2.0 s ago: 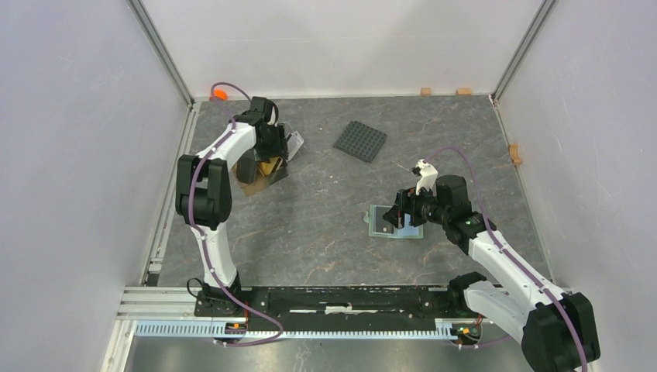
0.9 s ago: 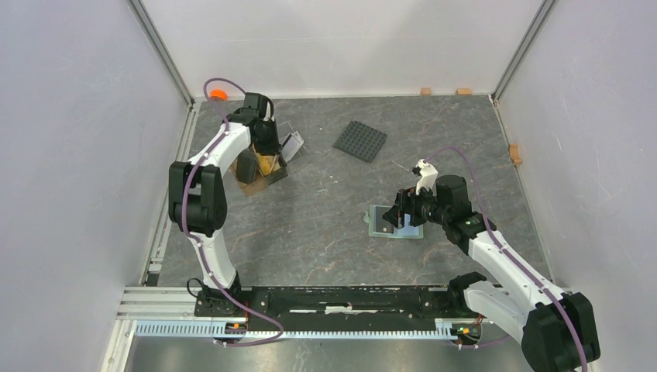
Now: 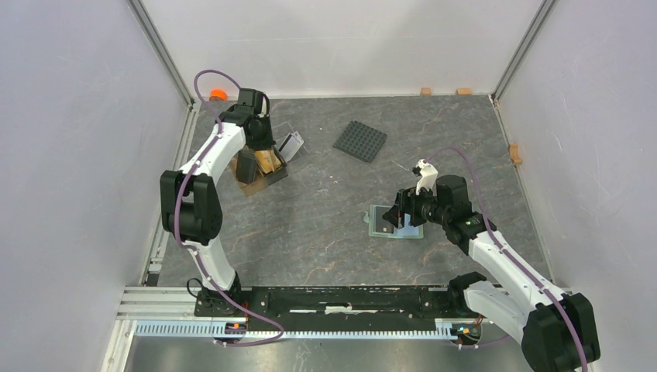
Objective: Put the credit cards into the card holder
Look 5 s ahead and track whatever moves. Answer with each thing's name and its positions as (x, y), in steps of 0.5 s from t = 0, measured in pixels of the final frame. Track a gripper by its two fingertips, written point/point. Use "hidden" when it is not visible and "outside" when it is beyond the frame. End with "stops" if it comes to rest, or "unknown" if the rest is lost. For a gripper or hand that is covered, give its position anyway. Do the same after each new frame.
silver credit card: (293, 146) (293, 146) (293, 146) (293, 146) (293, 146) (293, 146) hidden hidden (294, 176) stops
robot's left gripper: (271, 148)/(271, 148) (275, 151)/(275, 151) (269, 149)/(269, 149) (275, 153)/(276, 153) (267, 155)/(283, 152) (283, 146)/(300, 142) (303, 156)/(320, 154) (291, 187)/(309, 185) (287, 168)/(310, 166) (294, 173)/(318, 176) (297, 172)/(319, 176)

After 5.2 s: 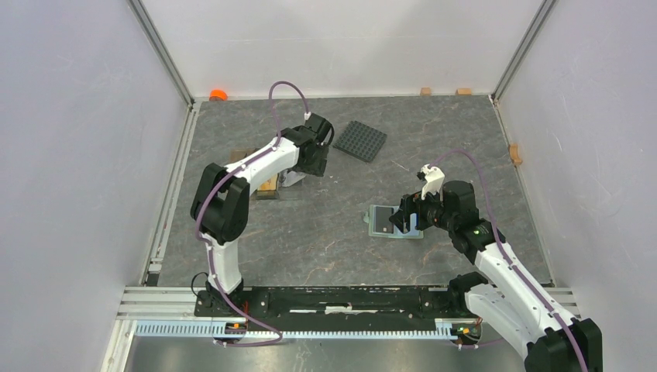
silver credit card: (294, 176) (294, 176) (294, 176) (294, 176) (294, 176) (294, 174) (313, 177) (353, 197) (370, 223) (374, 215) (377, 205)
robot's left gripper: (299, 170)/(317, 174) (306, 170)/(312, 171) (301, 170)/(313, 173) (301, 170)/(308, 172) (302, 169)/(302, 169) (292, 162)/(292, 162) (292, 156)/(292, 156) (350, 195)/(350, 195) (362, 216)/(362, 216) (361, 205)/(367, 217) (368, 207)/(372, 221)
robot's right gripper: (391, 217)/(410, 208) (390, 217)/(410, 209) (390, 218)/(410, 209) (390, 218)/(409, 209) (389, 218)/(409, 210) (390, 218)/(409, 209) (389, 215)/(408, 204) (381, 219)/(394, 202) (379, 223)/(379, 221) (380, 218)/(380, 218) (384, 202)/(384, 202)

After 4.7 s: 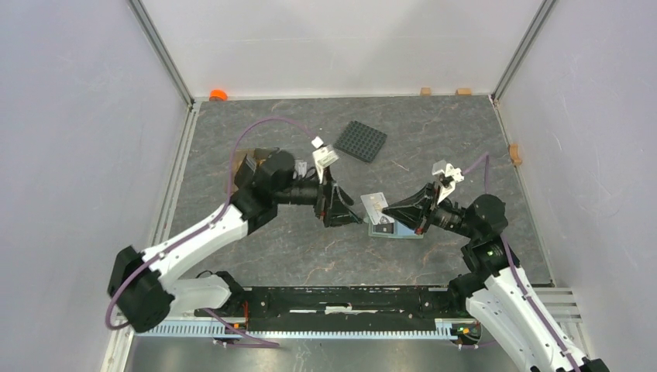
silver credit card: (376, 208) (378, 202) (380, 203) (381, 217) (382, 221) (383, 226) (381, 228) (385, 223) stops
robot's left gripper: (354, 204)/(362, 219) (374, 209)/(376, 216) (378, 208)/(378, 208) (378, 220)/(378, 220) (381, 229)/(381, 229) (381, 228)/(381, 228) (380, 231)/(380, 231) (384, 224)/(384, 224) stops
robot's right gripper: (383, 207)/(383, 207) (385, 202)/(385, 202) (384, 202)/(392, 192) (412, 217)/(437, 217) (411, 226)/(429, 226) (413, 228)/(418, 228) stops

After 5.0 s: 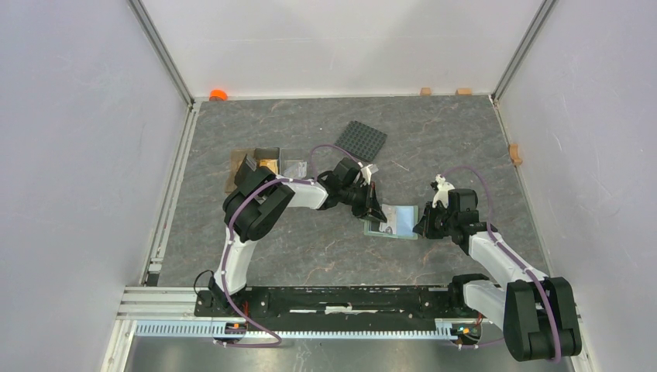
silver credit card: (388, 220) (389, 220) (392, 221) (394, 221) (395, 221) (397, 221) (401, 221) (404, 222) (407, 219) (418, 208) hidden
green card holder: (391, 221) (391, 221) (391, 221) (391, 221) (392, 221) (392, 221) (392, 221) (392, 221) (396, 218) (404, 208) (393, 208)
robot's left gripper: (385, 220)/(385, 220) (387, 221)/(387, 221) (389, 222)/(389, 222) (390, 221)/(393, 220) (376, 214)/(385, 214) (385, 219)/(392, 219) (393, 222)/(397, 222) (400, 222)/(405, 222) (389, 216)/(401, 217) (364, 219)/(382, 220) (360, 214)/(378, 215)
robot's right gripper: (415, 229)/(415, 229) (415, 229)/(415, 229) (415, 229)/(415, 229) (416, 228)/(416, 228) (417, 229)/(417, 229) (416, 228)/(417, 228) (416, 227)/(416, 227) (416, 227)/(416, 227) (418, 224)/(418, 224) (424, 212)/(424, 212) (398, 202)/(407, 201)

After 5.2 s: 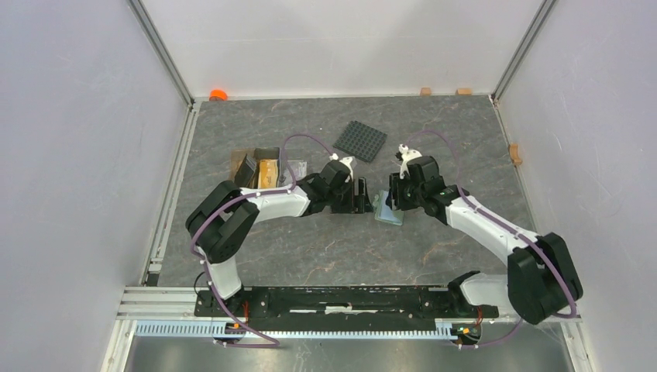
green card holder: (388, 209) (389, 210) (389, 208) (389, 207) (390, 207) (390, 207) (383, 212) (376, 219) (376, 229) stops
robot's left gripper: (354, 210)/(372, 210) (356, 212)/(374, 212) (361, 207)/(379, 208) (367, 204)/(384, 205) (372, 207)/(385, 208) (378, 208)/(382, 208) (375, 211)/(377, 211) (366, 223)/(368, 223) (347, 239)/(363, 242) (354, 227)/(371, 229) (362, 222)/(368, 223)
robot's right gripper: (388, 201)/(397, 200) (376, 200)/(392, 196) (412, 190)/(427, 191) (398, 211)/(411, 210) (389, 213)/(402, 212) (394, 211)/(407, 212) (388, 211)/(396, 212) (383, 224)/(383, 224) (385, 235)/(385, 235) stops

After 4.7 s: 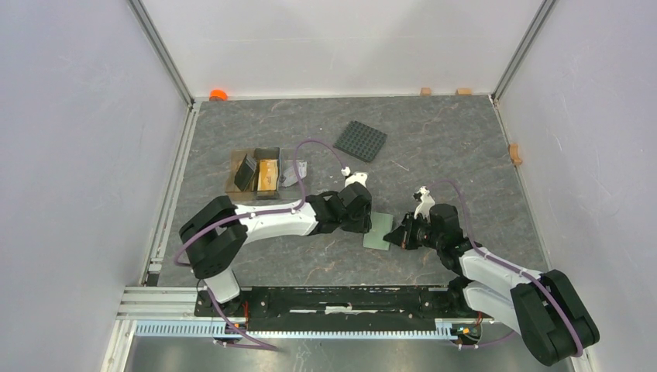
robot's left gripper: (360, 224)/(370, 225) (364, 222)/(365, 222) (361, 221)/(366, 222) (360, 220)/(365, 221) (362, 219)/(364, 220) (361, 220)/(365, 220) (361, 219)/(363, 220) (360, 220)/(360, 220) (368, 224)/(368, 224) (374, 229)/(374, 229) (374, 229)/(374, 229)

